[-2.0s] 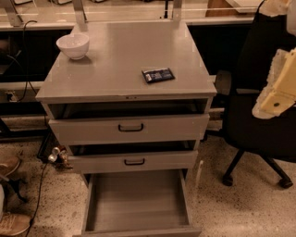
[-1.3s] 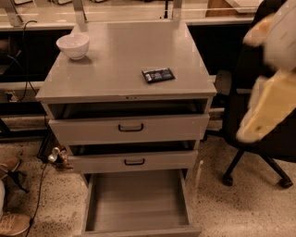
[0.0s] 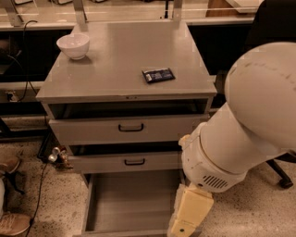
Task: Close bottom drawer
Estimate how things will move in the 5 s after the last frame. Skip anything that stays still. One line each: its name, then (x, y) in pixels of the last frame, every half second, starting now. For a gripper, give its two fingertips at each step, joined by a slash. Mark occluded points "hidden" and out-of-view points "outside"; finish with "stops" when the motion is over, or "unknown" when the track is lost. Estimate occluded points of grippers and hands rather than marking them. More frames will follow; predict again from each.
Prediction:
robot gripper with yellow fingers: (174, 235)/(181, 143) (172, 235)/(177, 166) (169, 235)/(172, 200) (163, 235)/(166, 227) (160, 235)/(163, 233) (159, 235)/(162, 233) (158, 231)/(160, 226) (164, 229)/(166, 225) (173, 231)/(175, 228) (175, 232)/(177, 229) (182, 235)/(184, 234)

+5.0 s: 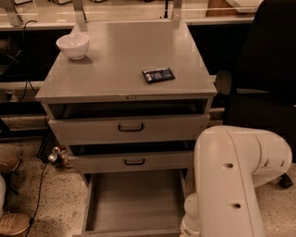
gray drawer with black handle: (137, 206) (137, 206) (137, 206) (137, 201) (137, 199) (137, 195) (137, 191) (137, 185) (136, 183) (136, 181) (136, 178)
robot gripper with yellow fingers: (182, 235)/(184, 234) (184, 235)/(186, 235) (184, 235)/(186, 235) (180, 235)/(183, 235) (176, 235)/(178, 234) (171, 234)/(172, 231) (166, 227)/(167, 225) (162, 221)/(163, 218) (160, 218)/(161, 215) (157, 209)/(158, 206) (156, 202)/(156, 200)

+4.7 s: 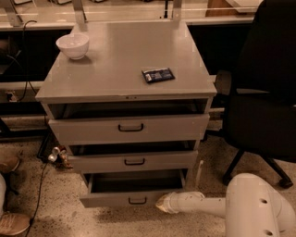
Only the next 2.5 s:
gray drawer with black handle: (136, 180) (136, 177) (136, 174) (136, 171) stops
robot gripper with yellow fingers: (156, 206)/(157, 203) (155, 200)/(156, 198) (154, 195)/(155, 192) (154, 190)/(154, 187) (154, 188)/(154, 185) (156, 190)/(157, 187)

